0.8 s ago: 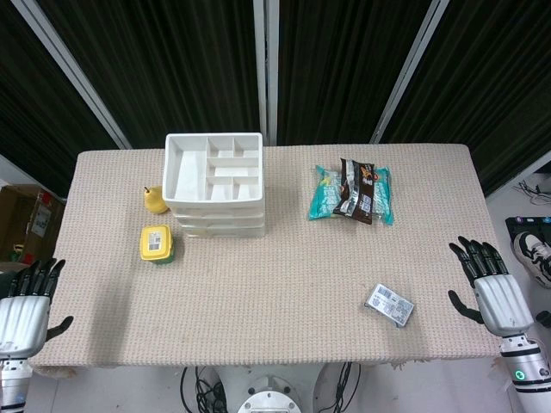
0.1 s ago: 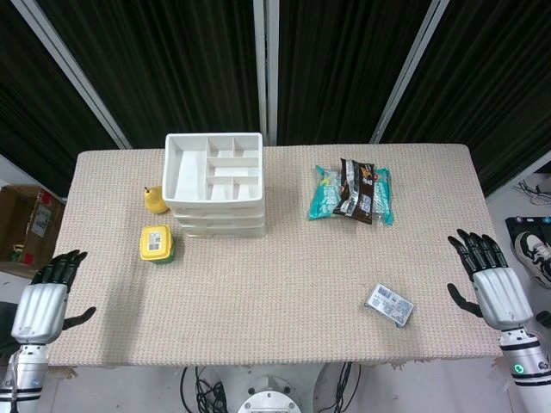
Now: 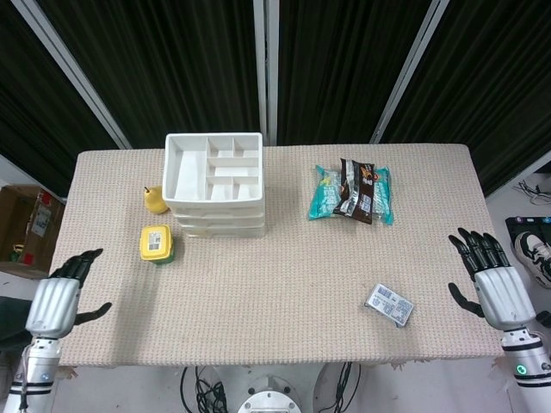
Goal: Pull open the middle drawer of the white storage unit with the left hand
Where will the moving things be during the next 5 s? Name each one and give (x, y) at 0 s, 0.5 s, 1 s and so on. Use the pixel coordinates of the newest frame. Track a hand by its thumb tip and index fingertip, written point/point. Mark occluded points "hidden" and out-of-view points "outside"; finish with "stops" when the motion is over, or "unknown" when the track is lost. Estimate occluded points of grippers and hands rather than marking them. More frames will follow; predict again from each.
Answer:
translucent middle drawer: (219, 194) (219, 194) (219, 194) (219, 194) (219, 193) (219, 196) (219, 200) (220, 201) (220, 201) (220, 204) (221, 215)
left robot hand: (110, 305)/(102, 250) (200, 278)/(205, 247) (231, 266)/(231, 233) (232, 255)/(229, 225) (234, 247)/(233, 224) (232, 246)/(234, 227) (228, 256)/(226, 231) (217, 263)/(218, 236) (211, 256)/(217, 229) (212, 250)/(219, 228) (215, 259)/(223, 243)
right robot hand: (450, 284)/(449, 236) (452, 286)/(451, 237) (449, 287)/(448, 239) (453, 288)/(451, 239) (455, 289)/(455, 240) (455, 290)/(455, 241) (454, 291)/(453, 242) (455, 291)/(454, 243) (459, 290)/(459, 242) stops

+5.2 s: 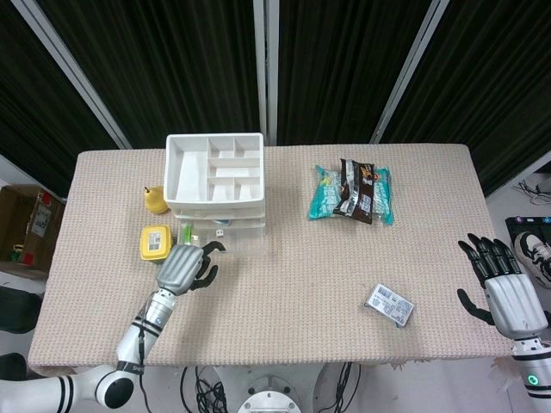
translucent middle drawer: (221, 222) (222, 232) stops
small white die: (220, 232) (221, 243) (222, 247) (222, 247) hidden hidden hidden hidden hidden hidden hidden
left robot hand: (216, 267)/(224, 250) (217, 280)/(226, 263) (214, 291)/(227, 253) (214, 259)/(227, 235) (227, 243)/(236, 233) (232, 241)/(239, 235) (230, 244)/(237, 238) (228, 242)/(234, 237) (230, 256)/(237, 250) (248, 292)/(255, 287) (243, 295)/(253, 283)

